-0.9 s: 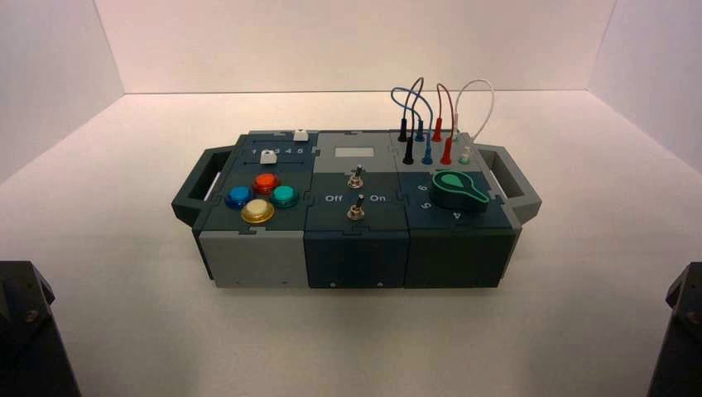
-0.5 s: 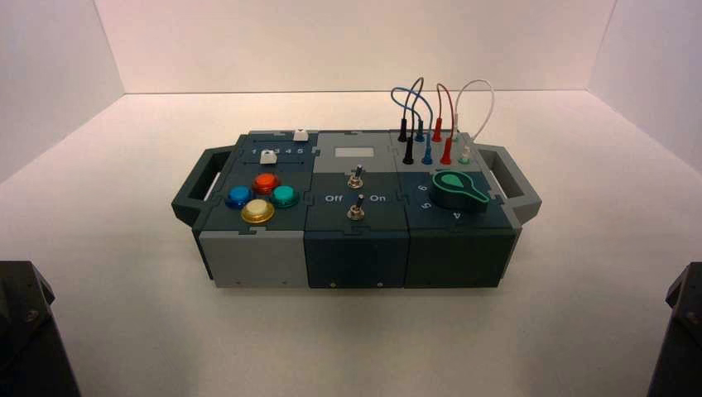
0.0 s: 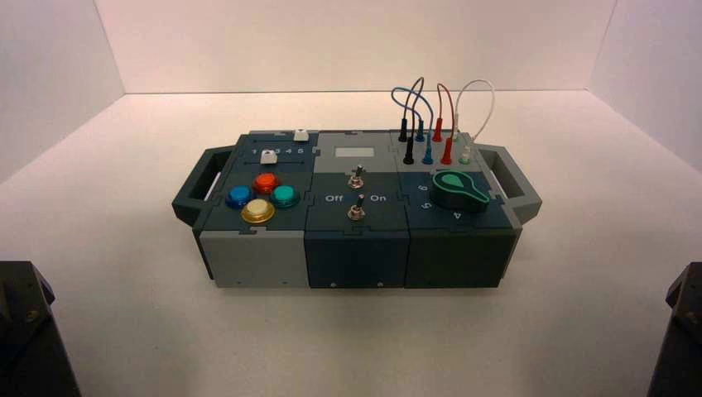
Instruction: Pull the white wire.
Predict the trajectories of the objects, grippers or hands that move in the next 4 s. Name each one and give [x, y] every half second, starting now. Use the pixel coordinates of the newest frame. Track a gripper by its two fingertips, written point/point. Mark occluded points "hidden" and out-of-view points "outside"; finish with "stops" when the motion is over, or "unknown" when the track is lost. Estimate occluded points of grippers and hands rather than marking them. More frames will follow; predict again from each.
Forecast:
robot's left gripper: outside outside [310, 78]/[310, 78] [359, 100]/[359, 100] [364, 98]/[364, 98] stops
robot's right gripper: outside [605, 34]/[605, 34] [527, 117]/[532, 118] [470, 119]/[529, 131] [455, 133]/[510, 141] [471, 139]/[476, 140] [488, 99]/[493, 100] [502, 111]/[524, 114] [490, 71]/[558, 84]

